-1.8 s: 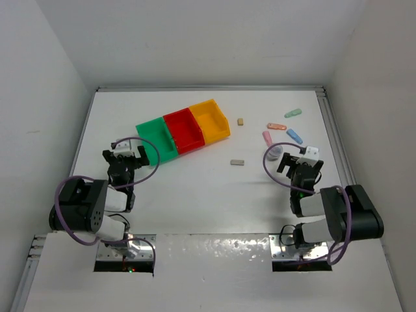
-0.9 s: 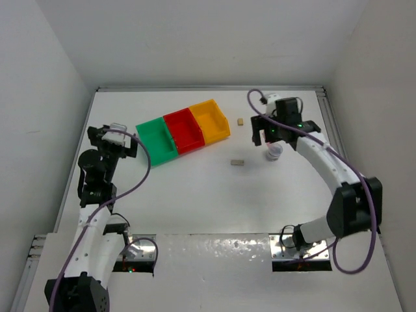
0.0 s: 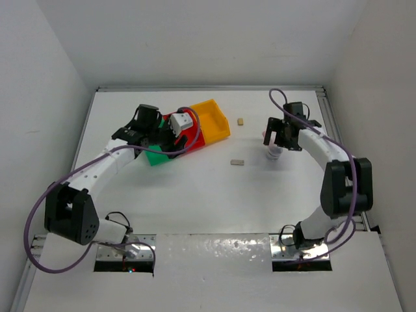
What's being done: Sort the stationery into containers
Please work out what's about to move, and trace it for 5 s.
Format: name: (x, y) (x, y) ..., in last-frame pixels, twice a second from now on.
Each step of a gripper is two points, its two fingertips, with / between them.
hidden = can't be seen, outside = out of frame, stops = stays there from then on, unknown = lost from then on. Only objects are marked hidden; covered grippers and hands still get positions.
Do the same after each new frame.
small clear round jar: (274, 152) (274, 152) hidden hidden hidden hidden (213, 123) stops
blue highlighter: hidden hidden hidden hidden hidden (294, 136) hidden hidden (294, 136) (294, 137) (285, 144)
robot's left gripper: (180, 139)/(187, 151) (164, 138)/(174, 149) (149, 137)/(162, 144) (128, 146)/(143, 148) (128, 149)/(142, 150) (125, 149)/(140, 150) (122, 148)/(137, 150) (120, 147)/(135, 148) (117, 151)/(132, 151) (110, 155)/(125, 153) (110, 154)/(125, 152)
robot's right gripper: (267, 144)/(289, 148) (270, 153)/(282, 153) (250, 134)/(262, 131) (203, 114)/(214, 109) (210, 125)/(220, 120) (210, 126)/(221, 121) (208, 126)/(221, 121) (251, 114)/(255, 112) (289, 144)/(304, 143) (290, 139)/(299, 137) (290, 151)/(293, 150)

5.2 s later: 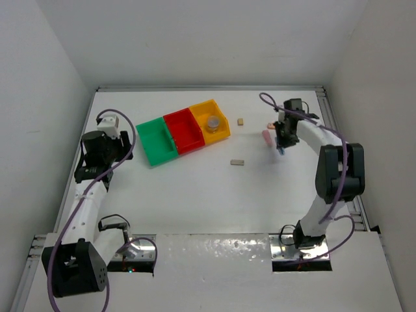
blue highlighter: (280, 147) (189, 102) hidden hidden (181, 139) (181, 139) (181, 139) (181, 139) (182, 139) (184, 139) (186, 139)
pink highlighter: (267, 138) hidden hidden (267, 138) hidden (267, 138) (268, 138) (238, 129) (181, 112) hidden (192, 133)
robot's left gripper: (117, 146)/(132, 146) (112, 148)/(127, 147) (109, 155)/(124, 152) (103, 153)/(120, 150) (102, 152)/(120, 149) (103, 156)/(120, 153) (100, 157)/(117, 153) (100, 159)/(117, 155) (94, 159)/(112, 156) (84, 141)/(106, 141) (96, 114)/(114, 118)
robot's right gripper: (279, 147)/(282, 147) (186, 107)/(189, 105) (184, 132)/(187, 131) (179, 137)/(189, 133) (194, 96)/(194, 96) (266, 135)/(276, 136) (269, 138)/(270, 138) (220, 114)/(224, 113) (186, 124)/(189, 123) (188, 133)/(191, 131) (185, 133)/(194, 128)

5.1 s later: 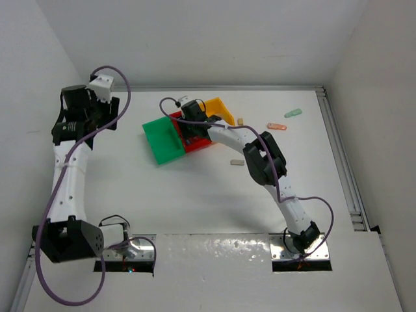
orange highlighter: (277, 126) (277, 126) (277, 126) (277, 126) (277, 126) (277, 126) (277, 126) (281, 129) (284, 133) (276, 129) (233, 108)
robot's left gripper: (99, 113)/(116, 117) (133, 94)/(149, 101) (133, 108)/(149, 113) (99, 131)/(117, 131) (94, 136)/(111, 134) (93, 133)/(111, 131) (92, 132)/(109, 130) (90, 131)/(108, 129) (89, 131)/(107, 129) (84, 129)/(104, 126) (88, 136)/(107, 133)
robot's right gripper: (185, 133)/(195, 128) (194, 110)/(207, 106) (256, 99)/(275, 104) (274, 104)/(289, 115) (280, 115)/(288, 129) (277, 118)/(282, 131) (277, 124)/(279, 127) (283, 128)/(286, 132) (281, 132)/(289, 137) (284, 136)/(288, 138) (215, 99)/(219, 98)

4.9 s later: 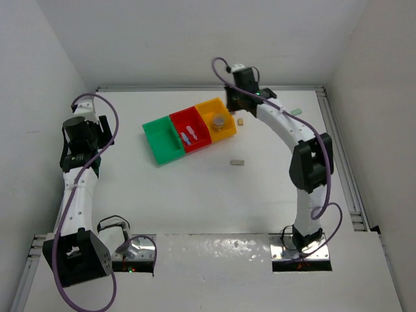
orange highlighter: (233, 108) hidden hidden (193, 135) stops
green highlighter: (293, 113) (293, 113) (293, 113) (293, 113) (293, 113) (293, 113) (293, 113) (293, 113) (294, 114) (297, 124) (300, 128)
robot's left gripper: (88, 135)/(107, 132) (87, 137)/(106, 134) (87, 139)/(106, 135) (87, 140)/(107, 137) (88, 141)/(107, 137) (88, 142)/(107, 138) (86, 143)/(105, 139) (82, 143)/(101, 138) (78, 143)/(98, 137) (74, 141)/(95, 135) (73, 142)/(95, 136)
robot's right gripper: (230, 106)/(234, 105) (190, 122)/(193, 120) (191, 126)/(194, 125) (185, 132)/(195, 127) (202, 99)/(203, 99) (281, 97)/(295, 107) (284, 102)/(294, 112) (293, 109)/(299, 119) (294, 114)/(296, 118) (295, 124)/(298, 129) (299, 131)/(301, 133)

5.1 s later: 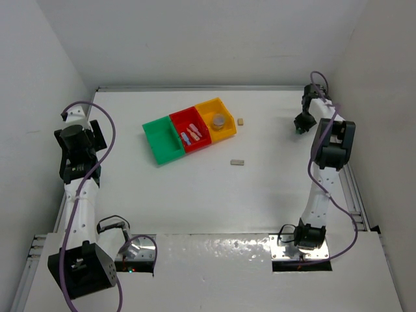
green highlighter: (301, 129) (303, 131) hidden (190, 118) (189, 135) (189, 135) (189, 135) (189, 135) (188, 135) (188, 135) hidden
small tan eraser: (240, 122) (240, 122) (240, 122) hidden (240, 122) hidden (240, 122) (240, 122) (240, 122) hidden (180, 136)
robot's left gripper: (73, 142)/(95, 136) (73, 142)/(95, 136) (76, 146)/(97, 139) (80, 150)/(101, 143) (82, 150)/(103, 143) (82, 149)/(103, 142) (81, 148)/(102, 142) (81, 148)/(102, 142) (80, 149)/(101, 142) (122, 131)/(138, 133) (156, 128)/(167, 132)
robot's right gripper: (300, 131)/(302, 134) (296, 134)/(299, 135) (212, 100)/(216, 99) (192, 128)/(195, 127) (188, 132)/(197, 127) (223, 99)/(231, 99) (245, 119)/(253, 120) (238, 124)/(246, 125) (241, 123)/(242, 123) (238, 118)/(239, 117) (182, 140)/(183, 139)

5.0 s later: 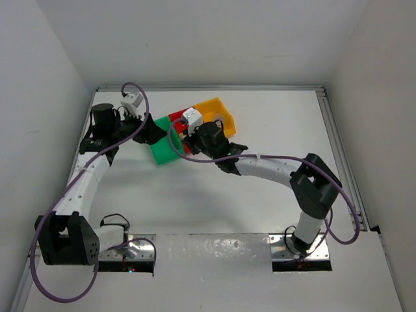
small tan eraser: (181, 136) hidden hidden hidden (161, 142) (164, 145) (163, 150) stops
grey rectangular eraser: hidden hidden hidden hidden (237, 162) (237, 162) (237, 162) (237, 162) (237, 160) (230, 151) (219, 135)
robot's left gripper: (154, 128)/(166, 132) (165, 135)/(174, 137) (169, 134)/(173, 134) (164, 135)/(167, 135) (159, 137)/(161, 137) (159, 138)/(167, 137) (160, 125)/(171, 123) (159, 115)/(170, 113) (144, 111)/(157, 111) (148, 117)/(160, 117) (174, 123)/(188, 126)
robot's right gripper: (184, 138)/(186, 137) (175, 137)/(176, 136) (171, 137)/(173, 136) (167, 144)/(180, 134) (207, 134)/(224, 127) (224, 140)/(242, 135) (240, 152)/(257, 147) (246, 176)/(254, 162) (239, 162)/(241, 158) (245, 163)/(245, 162) (213, 136)/(214, 135)

